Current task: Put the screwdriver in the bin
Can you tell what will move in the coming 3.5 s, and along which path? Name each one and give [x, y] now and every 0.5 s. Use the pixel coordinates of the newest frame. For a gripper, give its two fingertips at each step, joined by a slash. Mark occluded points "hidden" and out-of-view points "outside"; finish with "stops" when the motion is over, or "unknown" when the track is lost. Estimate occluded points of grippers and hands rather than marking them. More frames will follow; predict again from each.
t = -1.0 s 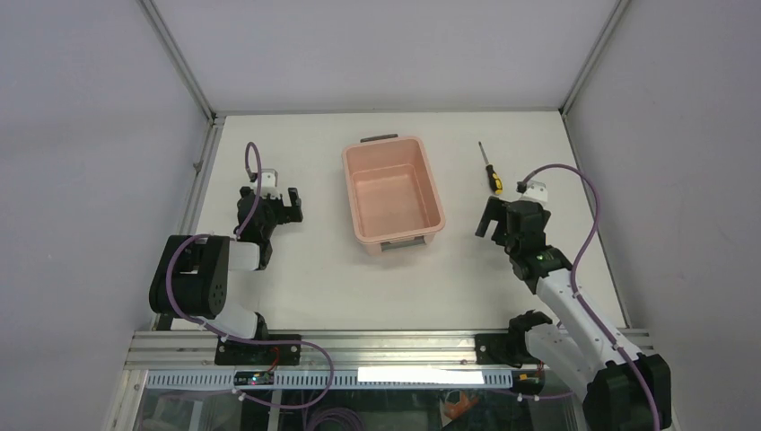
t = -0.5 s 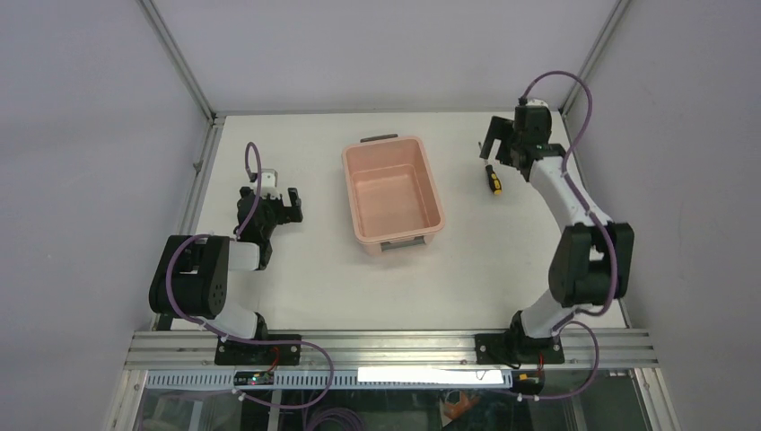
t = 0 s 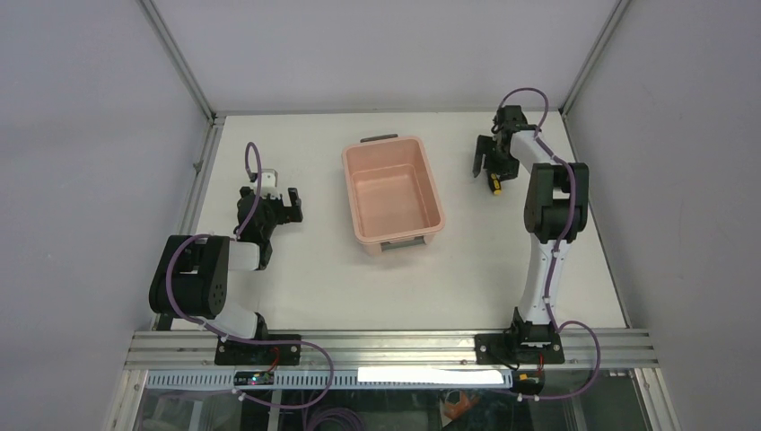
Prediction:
black and yellow screwdriver: [490, 170] [492, 173] [459, 144] [404, 175] [383, 209] stops
right gripper: [476, 176]/[514, 177] [490, 173]/[498, 174] [456, 154]/[465, 154] [401, 183]/[410, 183] [380, 219]/[389, 219] [374, 211]/[408, 211] [416, 170]/[470, 173] [502, 156]/[554, 166]

